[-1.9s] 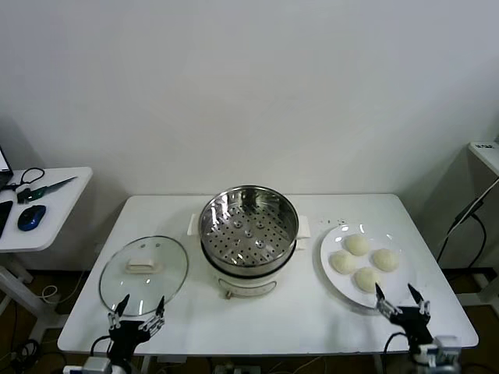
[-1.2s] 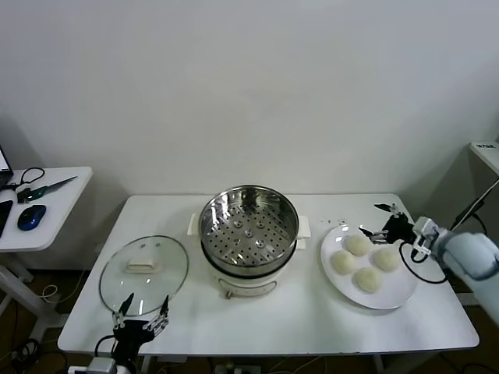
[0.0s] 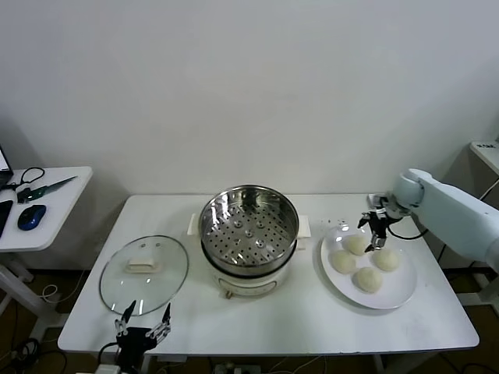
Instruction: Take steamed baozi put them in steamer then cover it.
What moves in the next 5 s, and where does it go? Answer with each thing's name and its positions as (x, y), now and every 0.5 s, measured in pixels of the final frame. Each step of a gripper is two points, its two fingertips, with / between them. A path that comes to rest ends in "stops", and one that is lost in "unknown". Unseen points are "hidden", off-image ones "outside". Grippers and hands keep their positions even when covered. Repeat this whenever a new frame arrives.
white baozi: (356, 245) (356, 244) (353, 238) (308, 210) (268, 190) (253, 203) (249, 211) stops
robot's right gripper: (361, 231)/(367, 255) (360, 235)/(364, 255) (354, 219)/(360, 238) (293, 169)/(311, 186) (253, 187)/(275, 194) (242, 204)/(263, 209) (239, 208)/(265, 214) (268, 176)/(294, 193) (350, 209)/(364, 237) (355, 240)/(361, 267) (346, 248)/(349, 274)

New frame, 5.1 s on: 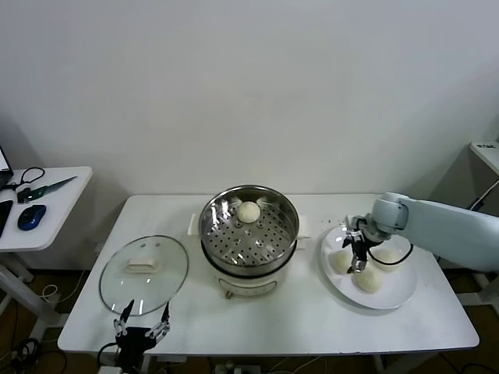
white baozi: (343, 262) (320, 235) (297, 208) (262, 202) (232, 220) (226, 228) stops
white baozi: (368, 280) (368, 280) (368, 280) (368, 280) (368, 280) (368, 280) (368, 280) (368, 280) (368, 280) (368, 280) (337, 253)
robot's right gripper: (345, 249)/(348, 274) (346, 245)/(348, 264) (316, 187)/(319, 208) (249, 197)/(253, 219) (228, 214)/(232, 234) (225, 218)/(228, 241) (249, 200)/(256, 227) (348, 220)/(358, 248) (371, 255)/(380, 283) (369, 265)/(377, 292) (366, 263)/(373, 286)

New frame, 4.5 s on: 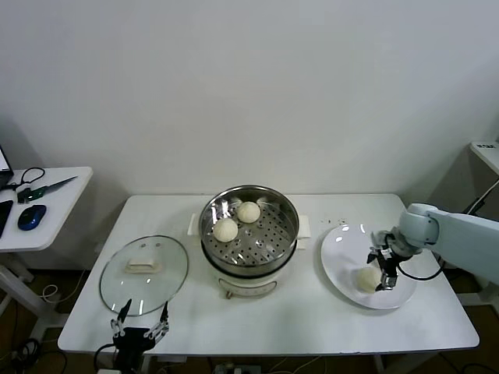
white baozi: (368, 280) (337, 253) (306, 226) (276, 210) (254, 242) (247, 252) stops
robot's right gripper: (369, 265)/(377, 292) (366, 263)/(373, 286) (326, 196)/(342, 217) (254, 214)/(280, 225) (237, 244)/(264, 249) (234, 252)/(260, 256) (238, 235)/(269, 242) (316, 184)/(341, 204) (382, 213)/(396, 239) (395, 239)/(405, 265) (390, 246)/(396, 272)

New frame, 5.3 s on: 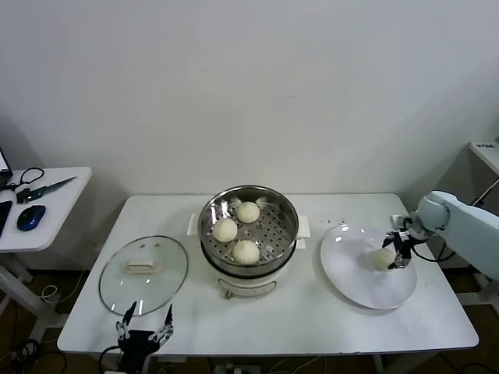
white baozi: (386, 259) (377, 240) (331, 190) (274, 201) (270, 224) (272, 231) stops
robot's left gripper: (137, 301)/(171, 304) (137, 299)/(172, 302) (139, 294)/(173, 298) (134, 291)/(169, 295) (133, 294)/(168, 297) (131, 293)/(166, 296) (122, 282)/(158, 285) (118, 270)/(155, 274) (114, 267)/(151, 272) (96, 258)/(130, 268) (118, 262)/(131, 277)
robot's right gripper: (386, 248)/(391, 270) (382, 232)/(386, 253) (329, 179)/(333, 202) (277, 192)/(282, 215) (271, 214)/(276, 236) (273, 215)/(279, 241) (276, 160)/(272, 188) (325, 137)/(305, 158) (381, 181)/(352, 191) (397, 272)/(367, 277) (396, 291)/(364, 294)

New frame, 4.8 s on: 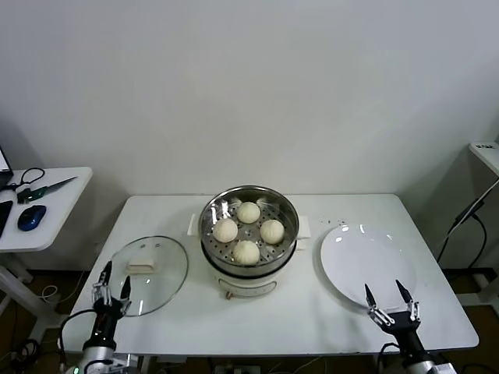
glass lid with white handle: (144, 275) (144, 275) (144, 275) (142, 276) (138, 270) (141, 240) (165, 207) (220, 215) (251, 221) (249, 223) (248, 225)
robot's left gripper: (111, 261)/(130, 275) (126, 259)/(134, 274) (130, 246)/(136, 261) (136, 249)/(138, 256) (134, 253)/(134, 255) (125, 215)/(126, 216) (151, 180)/(152, 182) (207, 185)/(208, 187) (240, 191)/(241, 193) (243, 197)/(243, 199) (238, 198)/(239, 200)
robot's right gripper: (396, 285)/(365, 289) (397, 297)/(365, 299) (399, 305)/(366, 306) (396, 307)/(364, 309) (394, 308)/(361, 310) (393, 305)/(361, 307) (392, 305)/(359, 307) (395, 302)/(362, 304) (400, 304)/(367, 306) (403, 304)/(370, 305) (404, 305)/(370, 305)

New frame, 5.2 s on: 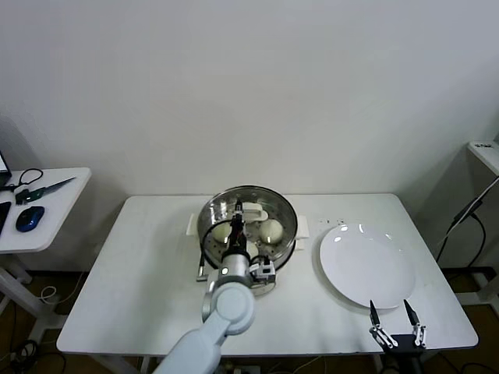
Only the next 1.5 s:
robot's left gripper: (238, 200)/(239, 202) (242, 192)/(247, 208) (231, 205)/(250, 230) (157, 210)/(189, 226)
robot's right gripper: (403, 305)/(370, 305) (404, 303)/(370, 303) (400, 294)/(366, 294) (397, 289)/(364, 289)

